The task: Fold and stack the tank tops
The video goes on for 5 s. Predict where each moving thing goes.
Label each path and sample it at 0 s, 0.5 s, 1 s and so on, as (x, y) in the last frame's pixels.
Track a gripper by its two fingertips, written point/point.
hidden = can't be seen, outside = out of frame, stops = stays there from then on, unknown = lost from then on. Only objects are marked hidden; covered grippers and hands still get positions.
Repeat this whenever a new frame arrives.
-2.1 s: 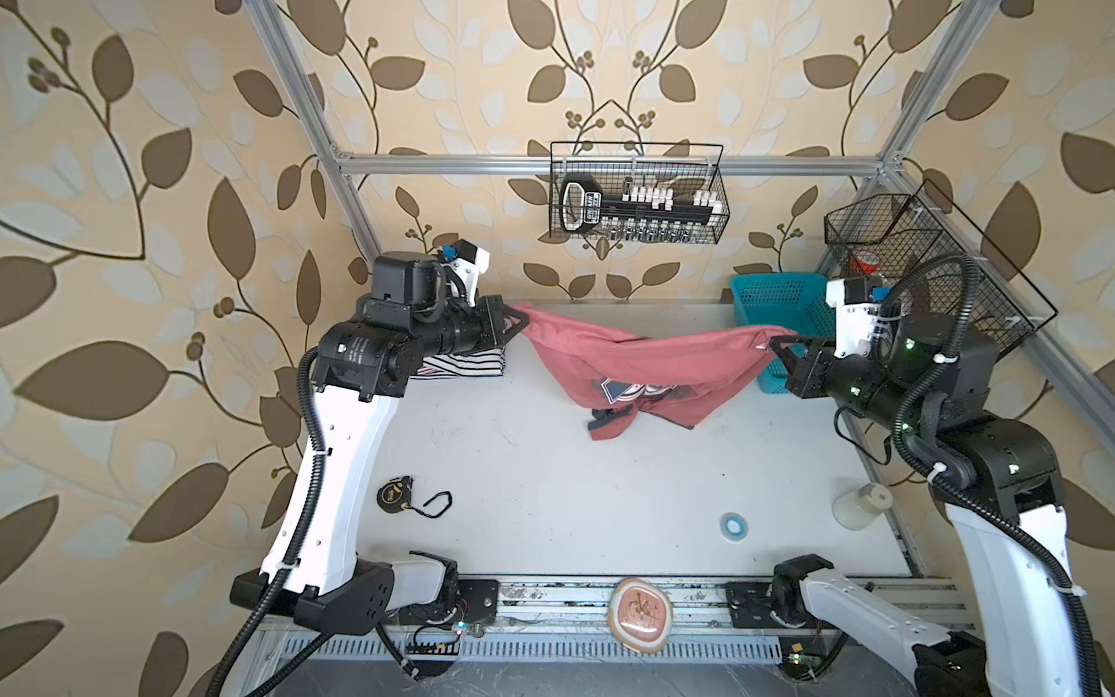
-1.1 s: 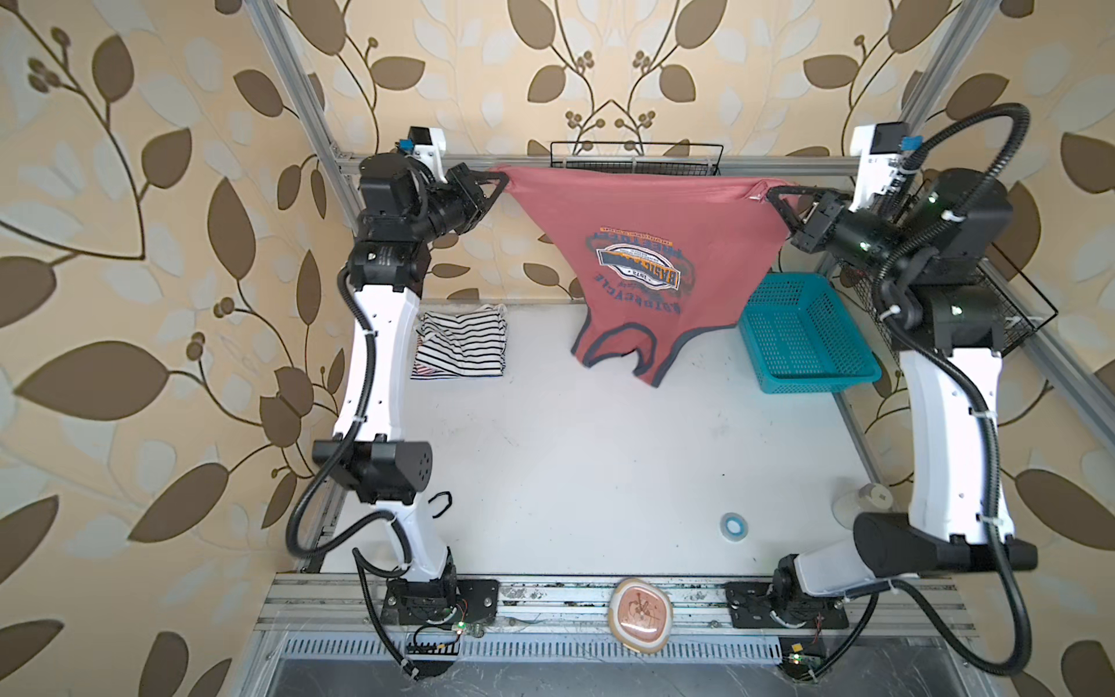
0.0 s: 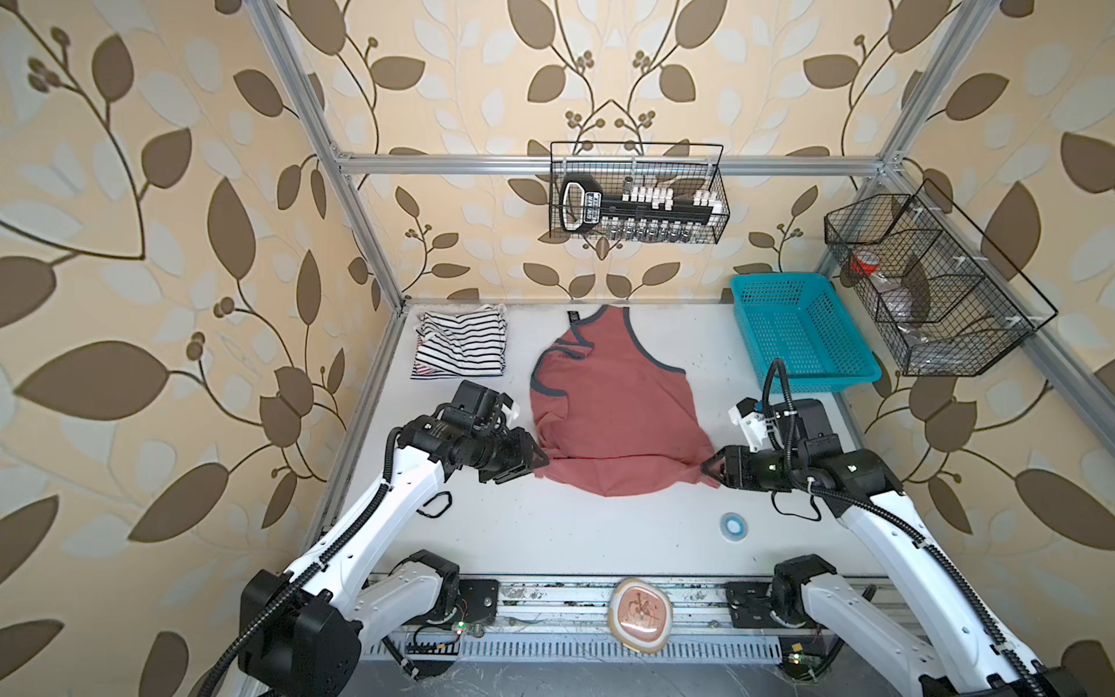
robot's left gripper: (532, 468)/(548, 462) (549, 410)/(565, 404) (590, 387)/(591, 387) (565, 383)/(565, 383) (548, 404)/(548, 403) (550, 437)/(550, 437) (558, 354)/(560, 352) (553, 368)/(553, 368) (541, 377)/(542, 377) (535, 384)/(535, 384) (533, 361)/(534, 360)
robot's right gripper: (702, 468)/(718, 470) (712, 452)/(721, 453) (685, 473)/(692, 475) (661, 451)/(667, 452) (674, 406)/(677, 406) (668, 373)/(668, 373) (678, 355)/(686, 356) (700, 402)/(700, 402) (696, 396)/(697, 396) (697, 363)/(697, 363) (696, 354)/(696, 354)

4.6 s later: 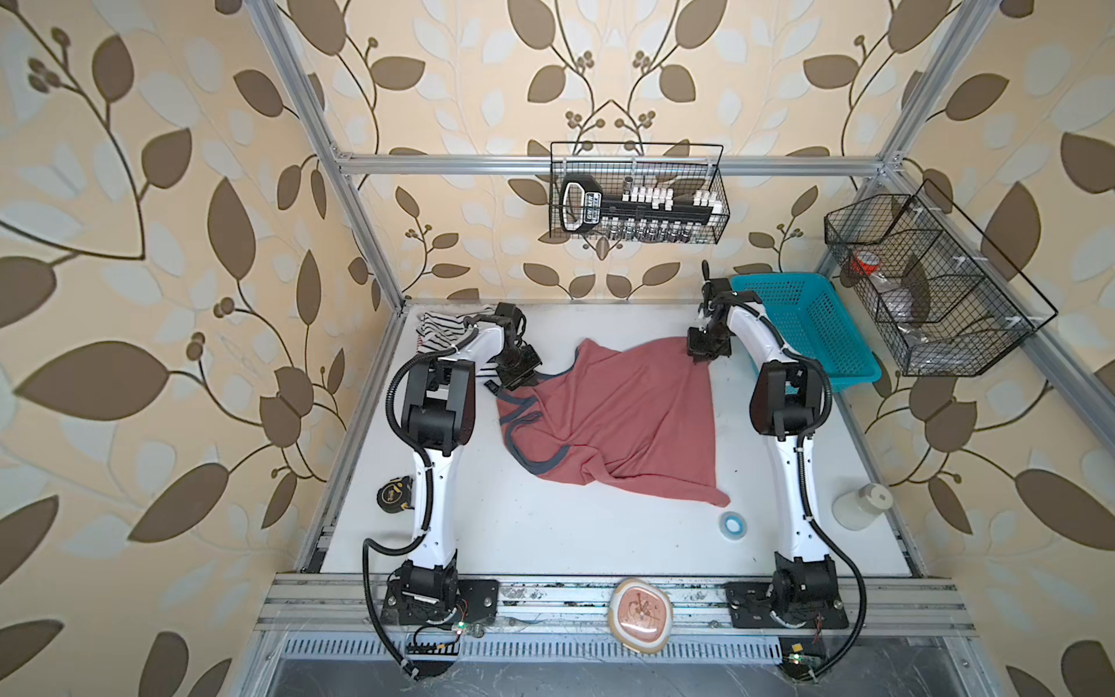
robot's left gripper: (535, 383)/(535, 383) (532, 357)/(532, 357) (529, 353)/(534, 348) (517, 393)/(530, 389) (512, 414)/(527, 411) (514, 416)/(515, 416) (496, 413)/(496, 413) (483, 445)/(499, 439) (505, 380)/(516, 374) (522, 372)/(530, 367) (515, 366)/(522, 359)
robot's right gripper: (696, 359)/(696, 359) (696, 352)/(696, 352) (690, 350)/(698, 351) (693, 408)/(709, 409) (710, 452)/(734, 455) (704, 473)/(712, 474) (721, 456)/(721, 457) (716, 454)/(735, 457) (685, 389)/(695, 390) (660, 376)/(660, 376) (667, 375)/(667, 375)

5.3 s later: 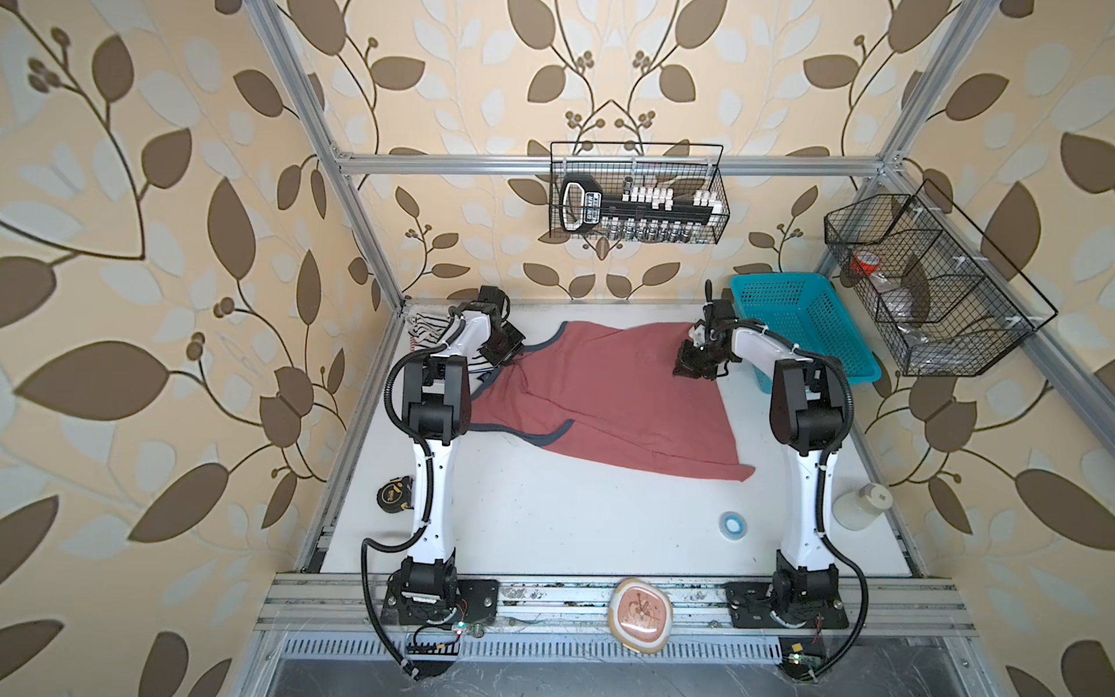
robot's left gripper: (513, 361)/(519, 354) (515, 350)/(527, 339) (552, 416)/(570, 413) (548, 431)/(567, 430) (557, 427)/(575, 426) (564, 428)/(573, 428) (565, 429)/(573, 428) (570, 427)/(571, 427) (563, 421)/(564, 421) (555, 419)/(556, 419) (552, 411)/(553, 411)
robot's right gripper: (676, 371)/(676, 372) (672, 353)/(684, 358) (730, 425)/(745, 429) (742, 434)/(763, 438) (740, 440)/(761, 447) (737, 450)/(759, 457) (737, 461)/(759, 469) (749, 469)/(749, 469) (757, 442)/(757, 442) (743, 415)/(744, 415) (727, 404)/(728, 404)

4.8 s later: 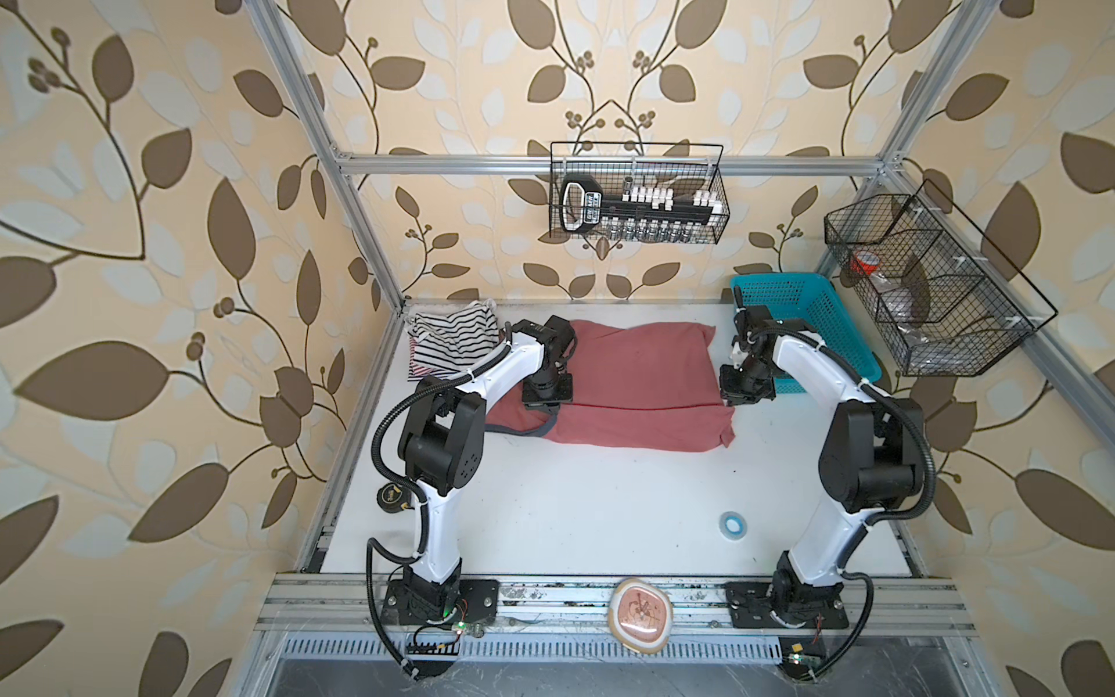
robot's left gripper: (554, 412)/(555, 412) (555, 406)/(556, 406) (554, 403)/(555, 403) (546, 391)/(563, 389) (557, 404)/(557, 404) (568, 424)/(568, 424) (569, 424)/(569, 424) (568, 424)/(568, 424) (565, 424)/(565, 423) (565, 431)/(565, 431) (565, 417)/(568, 416)
robot's right gripper: (730, 403)/(731, 403) (726, 395)/(726, 395) (720, 388)/(725, 388) (721, 385)/(742, 386) (727, 435)/(739, 437) (716, 436)/(731, 438) (723, 434)/(736, 435) (731, 434)/(732, 434) (746, 429)/(746, 429) (745, 435)/(763, 432) (734, 402)/(751, 400)

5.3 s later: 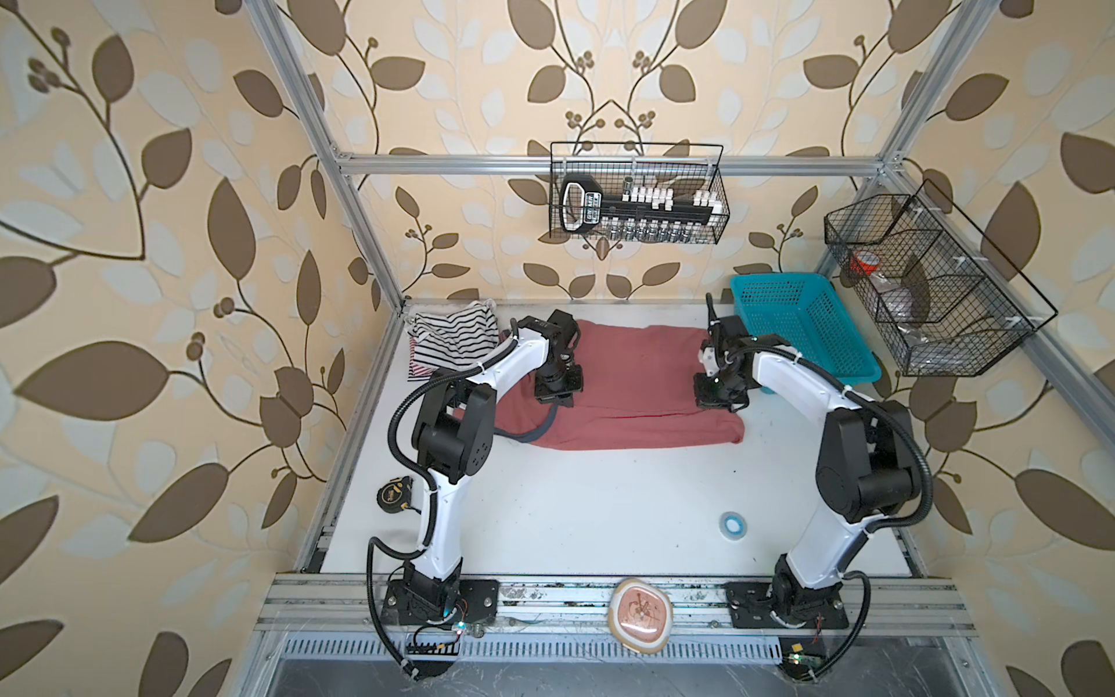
red tank top: (608, 389) (606, 390) (601, 401) (601, 401) (601, 401) (601, 401) (601, 401) (601, 401) (601, 396) (599, 400) (596, 409)
robot's left gripper: (572, 405)/(572, 405) (562, 428)/(563, 428) (552, 433)/(562, 431) (555, 322)/(568, 318) (551, 334)/(562, 328) (563, 333)/(572, 325) (575, 334)/(582, 327) (578, 335)/(579, 334) (561, 314)/(561, 314) (550, 341)/(551, 341) (545, 403)/(558, 403)
robot's right gripper: (702, 405)/(703, 405) (690, 435)/(691, 435) (698, 447)/(702, 448) (703, 352)/(716, 356) (703, 347)/(717, 353) (703, 336)/(718, 344) (704, 342)/(720, 349) (708, 346)/(709, 347) (715, 326)/(715, 326) (710, 362)/(711, 362) (712, 391)/(724, 391)

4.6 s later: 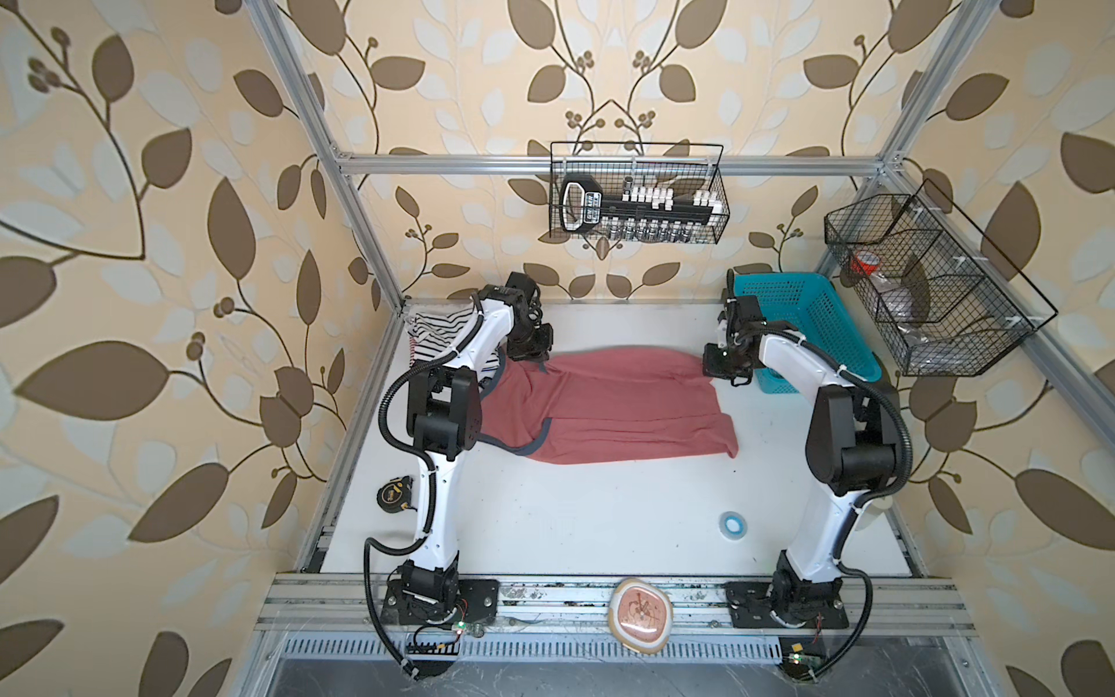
robot's left gripper: (547, 359)/(548, 359) (541, 416)/(558, 416) (547, 380)/(563, 379) (556, 397)/(558, 397) (538, 376)/(539, 376) (544, 362)/(545, 362) (532, 394)/(546, 386) (517, 328)/(536, 320) (506, 356)/(524, 349) (509, 338)/(525, 331) (517, 337)/(522, 334)
robot's right gripper: (710, 372)/(711, 372) (711, 395)/(728, 396) (705, 391)/(721, 395) (699, 399)/(700, 400) (712, 376)/(712, 376) (712, 353)/(712, 354) (709, 368)/(714, 370) (677, 355)/(691, 357) (641, 384)/(652, 387) stops

